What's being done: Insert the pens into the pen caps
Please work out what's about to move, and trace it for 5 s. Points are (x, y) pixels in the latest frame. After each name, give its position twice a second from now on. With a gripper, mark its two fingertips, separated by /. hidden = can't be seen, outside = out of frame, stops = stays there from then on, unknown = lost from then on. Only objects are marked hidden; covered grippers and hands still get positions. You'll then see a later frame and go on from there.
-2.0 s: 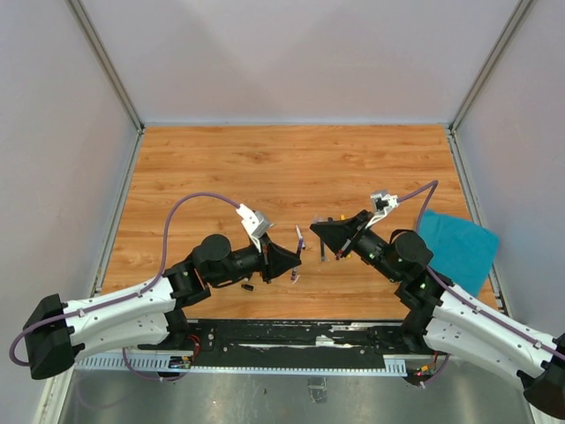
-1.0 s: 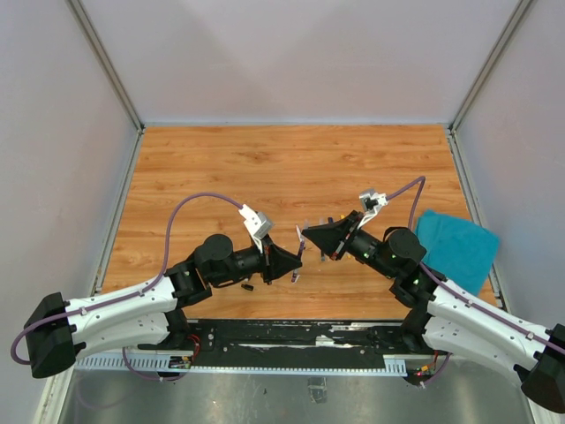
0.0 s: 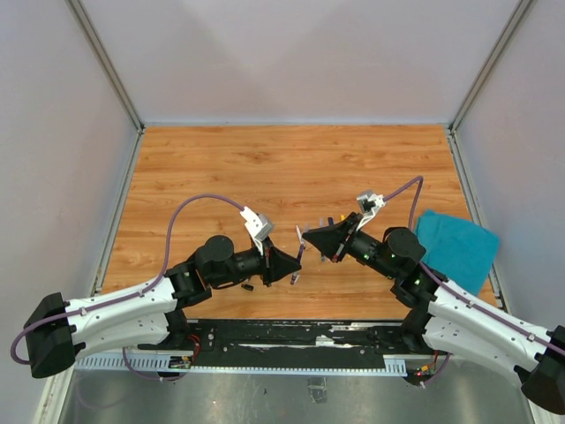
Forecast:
purple pen: (298, 264) (297, 266) (297, 267) (292, 261) (269, 246) (239, 235) (223, 233) (217, 233) stops
translucent pen cap: (305, 231) (304, 233) (304, 235) (310, 236) (319, 242) hidden hidden hidden hidden hidden (318, 298)
robot's left gripper: (300, 264)/(300, 264) (300, 265)/(300, 265) (299, 267)/(299, 267) (300, 265)/(300, 265) (276, 250)/(276, 250) (240, 232)/(240, 232) (225, 232)/(225, 232) (220, 232)/(220, 232) stops
robot's right gripper: (304, 234)/(305, 233) (303, 237)/(303, 236) (302, 239)/(303, 238) (311, 238)/(312, 237) (321, 241)/(322, 239) (311, 276)/(311, 274) (317, 295)/(316, 292) (318, 301)/(316, 296) (315, 303)/(310, 287) (312, 295)/(319, 278) (315, 280)/(333, 279)

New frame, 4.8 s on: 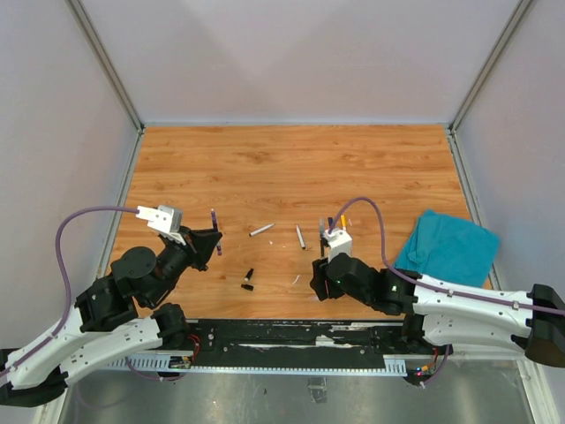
purple pen: (216, 232) (216, 232) (216, 232) (216, 232) (217, 232) (217, 232) (217, 232) (217, 232) (217, 232) (217, 233) (228, 234)
robot's left gripper: (220, 231)/(220, 231) (220, 231)/(220, 231) (220, 231)/(220, 231) (220, 231)/(220, 231) (220, 231)/(220, 231) (220, 231)/(221, 231) (221, 231)/(221, 231) (221, 231)/(221, 231) (220, 231)/(220, 231) (220, 231)/(220, 231) (232, 233)/(233, 233)
robot's right gripper: (311, 282)/(327, 275) (320, 279)/(339, 286) (321, 280)/(339, 291) (315, 287)/(333, 298) (312, 290)/(329, 300) (312, 293)/(324, 300) (316, 294)/(322, 298) (316, 295)/(320, 296) (311, 294)/(317, 295) (311, 296)/(315, 296) (321, 287)/(324, 287)

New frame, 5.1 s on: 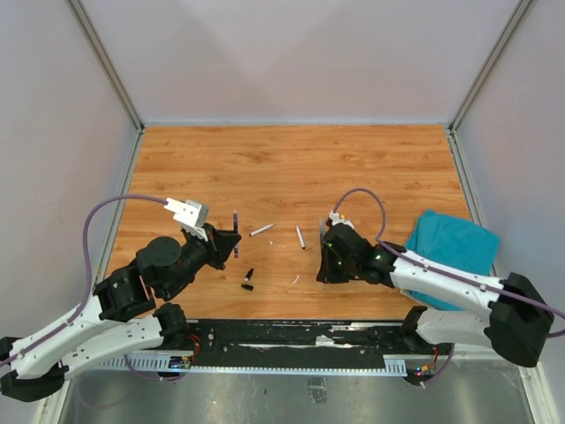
purple pen: (236, 234) (267, 238) (290, 250) (293, 252) stops
translucent pen cap: (323, 282) (319, 247) (323, 221) (317, 219) (311, 216) (307, 218) (305, 223) (303, 228) stops
robot's left gripper: (239, 234)/(240, 234) (271, 238)/(271, 238) (292, 250)/(293, 250) (301, 255)/(301, 255) stops
robot's right gripper: (319, 277)/(323, 277) (319, 246)/(322, 245) (322, 223)/(325, 222) (318, 211)/(320, 211) (308, 216)/(310, 215) (304, 220)/(306, 218) (302, 226)/(304, 224) (300, 231)/(301, 230) (300, 234)/(302, 233) (299, 242)/(303, 238) (299, 247)/(304, 242)

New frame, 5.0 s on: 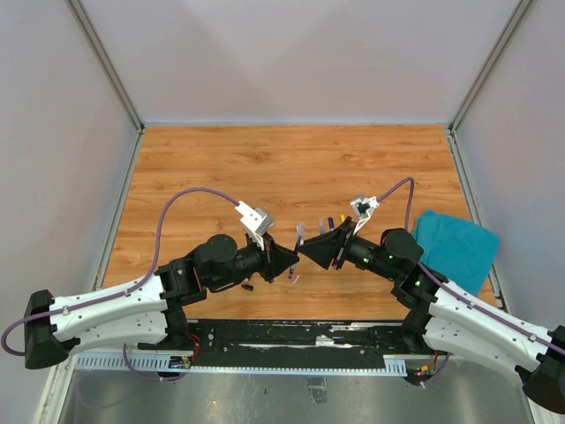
robot's right gripper: (299, 247)/(303, 242) (294, 247)/(296, 244) (295, 246)/(296, 245) (296, 245)/(297, 244) (295, 250)/(300, 243) (301, 227)/(313, 215) (289, 219)/(303, 210) (285, 221)/(293, 215) (289, 223)/(292, 221) (289, 227)/(291, 225) (285, 230)/(288, 228)

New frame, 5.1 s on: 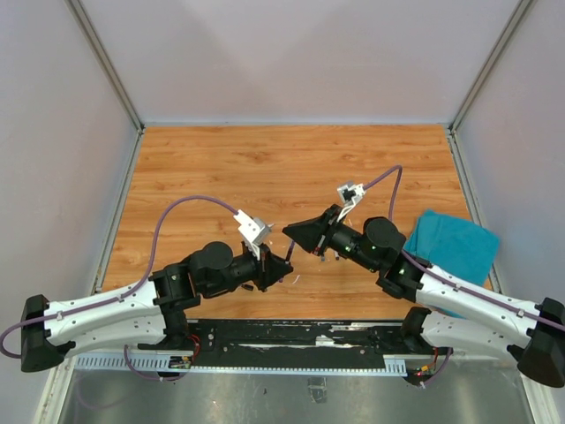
purple pen: (288, 261) (284, 268) (281, 274) (283, 274) (287, 267) (289, 255) (302, 240) (312, 235) stops
robot's left gripper: (291, 263)/(292, 264) (288, 272)/(289, 273) (284, 278)/(285, 279) (285, 279)/(286, 280) (290, 264)/(291, 265) (287, 262)/(288, 263) (306, 248)/(307, 248) (314, 248)/(316, 248) (314, 242)/(315, 242) stops
robot's right gripper: (283, 232)/(285, 230) (279, 243)/(282, 241) (278, 249)/(281, 248) (281, 252)/(285, 250) (288, 256)/(297, 250) (325, 244)/(340, 237) (352, 242)/(369, 241) (366, 251)/(384, 251) (369, 255)/(387, 256) stops

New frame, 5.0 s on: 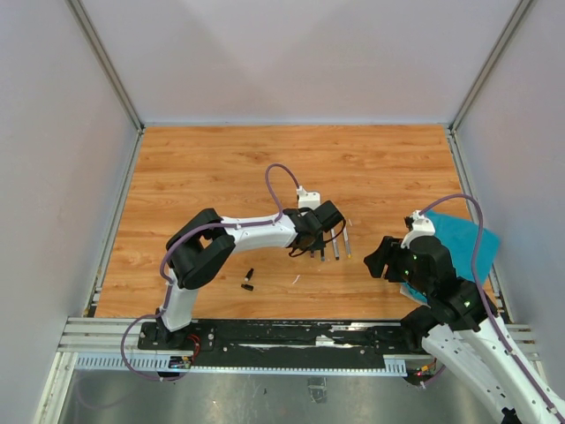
white pen: hidden hidden hidden (300, 237) (300, 237) (300, 237) (300, 237) (300, 237) (300, 237) (296, 238) (288, 240)
robot's left gripper: (311, 244)/(314, 243) (310, 244)/(315, 244) (307, 242)/(314, 242) (299, 223)/(307, 223) (264, 238)/(278, 239) (232, 232)/(257, 229) (216, 241)/(247, 234) (211, 239)/(241, 232) (211, 240)/(242, 234) (211, 240)/(241, 233) (214, 236)/(244, 232)
robot's right gripper: (367, 258)/(385, 259) (366, 259)/(385, 259) (366, 259)/(385, 259) (358, 262)/(377, 260) (342, 248)/(362, 243) (304, 238)/(320, 231) (292, 231)/(301, 227) (294, 235)/(301, 231) (295, 235)/(301, 232) (297, 235)/(300, 233) (286, 238)/(288, 237)

